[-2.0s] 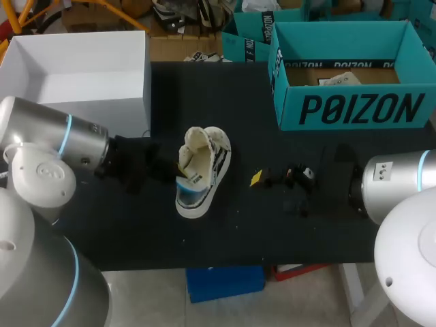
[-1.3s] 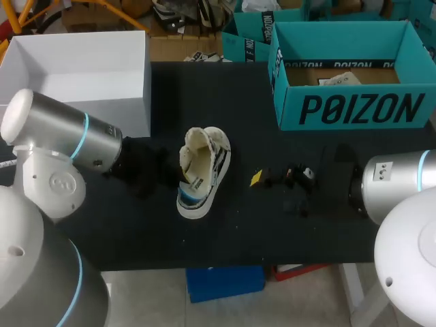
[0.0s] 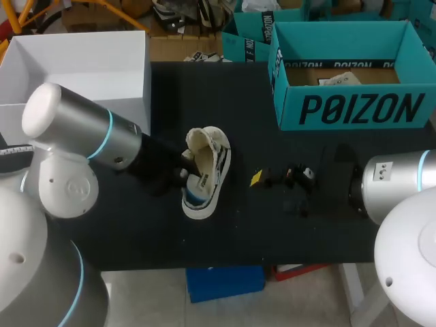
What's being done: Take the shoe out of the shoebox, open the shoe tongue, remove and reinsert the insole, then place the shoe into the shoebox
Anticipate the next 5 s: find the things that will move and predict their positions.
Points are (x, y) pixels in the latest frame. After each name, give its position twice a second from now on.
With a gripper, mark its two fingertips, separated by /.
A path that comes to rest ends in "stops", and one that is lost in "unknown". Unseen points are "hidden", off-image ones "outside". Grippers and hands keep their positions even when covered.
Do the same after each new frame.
robot's left gripper: (201, 176)/(193, 183) (197, 171)/(175, 187) (188, 187)/(184, 188) (192, 194)/(192, 194) (194, 198)/(194, 198) (195, 199)/(195, 199) (206, 192)/(206, 192) (206, 175)/(191, 179) (187, 152)/(167, 165) (178, 139)/(178, 140) (191, 130)/(191, 130)

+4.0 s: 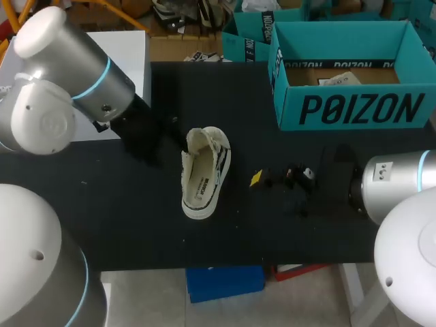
robot's left gripper: (187, 152)/(167, 165) (178, 139)/(178, 140) (191, 130)/(191, 130) (203, 130)/(203, 130) (199, 145)/(199, 145) (193, 152)/(193, 152) (194, 141)/(194, 141) (208, 151)/(208, 151) (200, 160)/(199, 161) (196, 141)/(181, 153) (169, 130)/(144, 156)

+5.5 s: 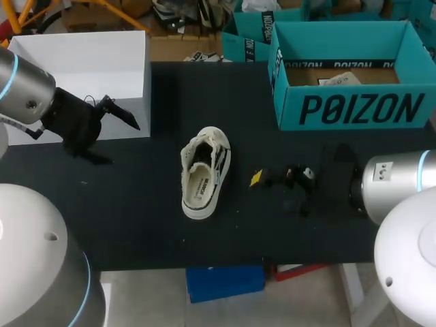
robot's right gripper: (254, 183)/(279, 205) (249, 157)/(275, 173) (246, 130)/(277, 142) (247, 108)/(278, 119) (248, 98)/(280, 108) (246, 110)/(279, 121) (241, 129)/(278, 133) (224, 130)/(261, 134) (214, 139)/(251, 142) (218, 143)/(255, 144) (206, 148)/(243, 145)

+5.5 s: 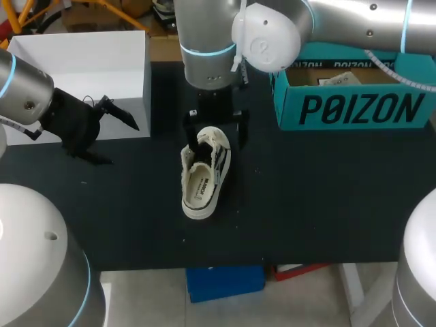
black and white canvas shoe: (206, 172) (206, 172) (206, 172) (206, 172) (206, 172) (206, 174) (206, 174) (206, 174) (200, 174) (202, 149) (225, 108)
white insole with blue underside: (204, 174) (204, 174) (204, 174) (204, 174) (204, 174) (205, 176) (206, 176) (206, 176) (202, 175) (205, 151) (228, 114)
robot's right gripper: (200, 154)/(236, 149) (211, 159)/(228, 156) (212, 160)/(228, 158) (217, 162)/(231, 160) (218, 169)/(232, 168) (222, 174)/(224, 174) (222, 174)/(223, 174) (222, 174)/(223, 174) (216, 171)/(217, 171) (216, 142)/(217, 142) (234, 100)/(234, 99)

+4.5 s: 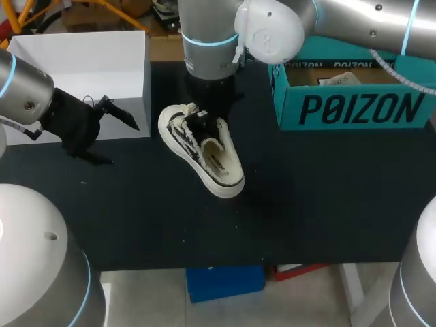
black and white canvas shoe: (202, 149) (225, 108) (255, 84) (255, 83) (272, 70) (296, 56) (305, 43) (303, 41) (304, 40) (318, 34) (337, 30)
white insole with blue underside: (205, 151) (228, 114) (258, 90) (258, 89) (275, 76) (298, 61) (306, 47) (304, 45) (306, 44) (320, 38) (338, 34)
robot's right gripper: (216, 142)/(217, 142) (234, 100)/(234, 99) (259, 75)/(259, 74) (259, 75)/(259, 74) (272, 61)/(272, 60) (295, 48)/(295, 47) (304, 30)/(304, 30) (301, 28)/(301, 28) (301, 28)/(301, 28) (317, 23)/(317, 22) (338, 13)/(338, 13)

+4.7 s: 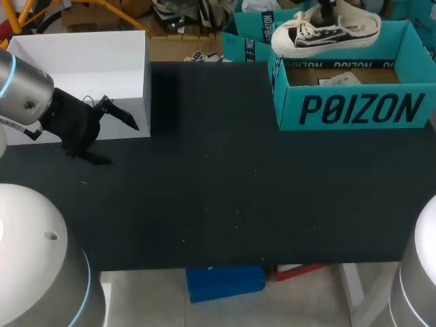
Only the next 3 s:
black and white canvas shoe: (326, 31) (343, 29) (347, 39) (343, 51) (338, 65) (334, 72) (335, 72)
white insole with blue underside: (328, 35) (345, 33) (348, 43) (345, 56) (339, 69) (336, 76) (337, 76)
robot's right gripper: (326, 17)/(326, 17) (342, 17)/(342, 16) (345, 27)/(345, 26) (340, 40)/(340, 40) (336, 53)/(336, 53) (335, 60)/(334, 57) (345, 52)/(341, 35)

